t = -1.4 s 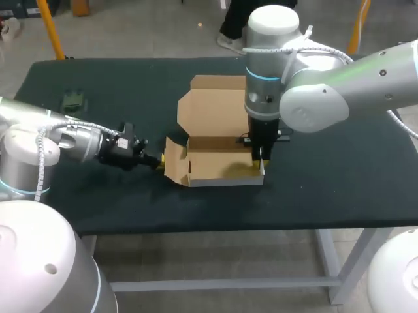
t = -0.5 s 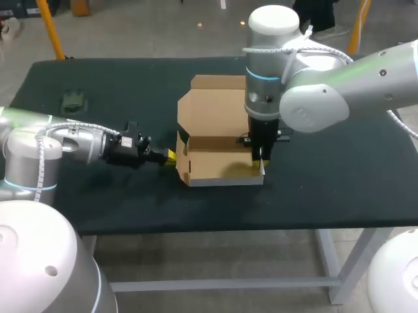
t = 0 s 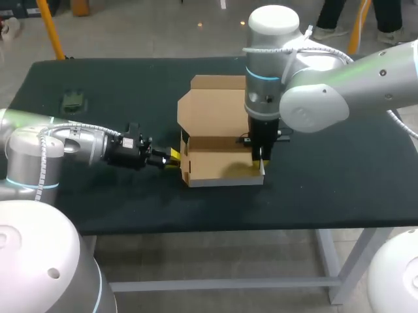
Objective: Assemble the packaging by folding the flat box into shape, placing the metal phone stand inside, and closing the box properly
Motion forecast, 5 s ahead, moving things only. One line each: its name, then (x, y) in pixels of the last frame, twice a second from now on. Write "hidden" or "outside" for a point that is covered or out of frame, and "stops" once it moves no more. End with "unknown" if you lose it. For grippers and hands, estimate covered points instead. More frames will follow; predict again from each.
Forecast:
robot's left gripper: (174, 160) (177, 161) (181, 160) (184, 159) (187, 159) (189, 160) stops

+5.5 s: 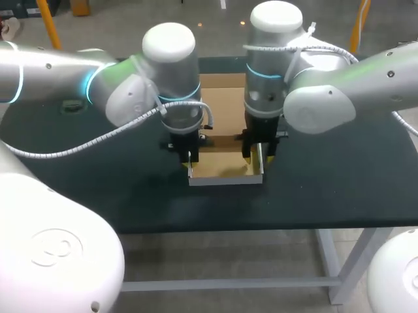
cardboard box: (224, 128) (225, 128) (225, 128) (224, 129) (224, 129) (221, 130) (218, 130) (217, 130) stops
robot's left gripper: (190, 162) (190, 162) (190, 163) (189, 163) (189, 163) (186, 164) (183, 164) (182, 165) (184, 165) (182, 166) (181, 167)
robot's right gripper: (260, 159) (268, 153) (280, 154) (284, 155) (298, 158) (308, 161) (312, 163) stops

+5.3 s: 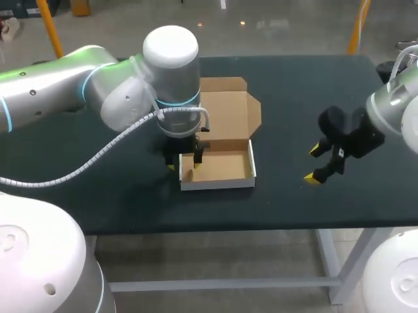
robot's left gripper: (184, 164) (184, 156) (175, 153) (150, 151) (132, 152) (115, 156) (95, 155) (84, 152) (79, 152) (77, 154) (82, 159)
robot's right gripper: (314, 164) (314, 163) (318, 157) (323, 147) (333, 142) (347, 146) (362, 149) (373, 150) (377, 152) (377, 155) (372, 154)

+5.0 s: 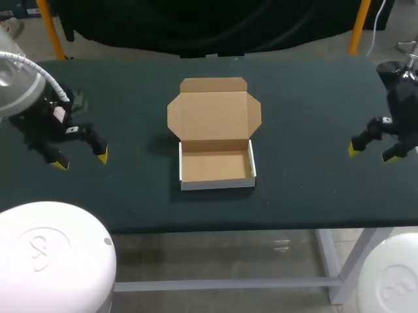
robot's left gripper: (82, 159) (84, 162) (83, 160) (80, 159) (76, 157) (76, 156) (77, 151) (77, 150) (77, 150) (72, 150) (70, 146)
robot's right gripper: (372, 154) (365, 154) stops

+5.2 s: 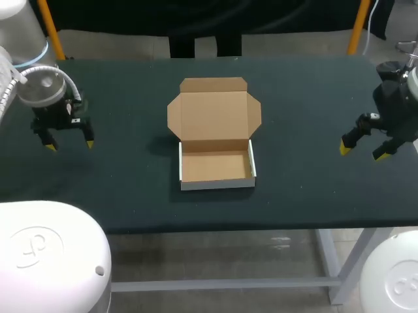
robot's left gripper: (71, 144) (72, 142) (73, 139) (71, 134) (69, 128) (68, 125) (69, 124) (68, 124) (68, 123) (68, 120) (68, 117)

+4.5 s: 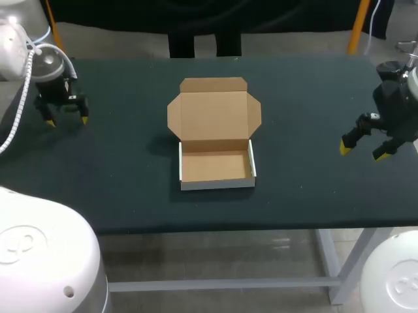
robot's left gripper: (68, 120) (68, 117) (69, 115) (69, 113) (70, 111) (71, 109) (71, 106) (72, 103) stops

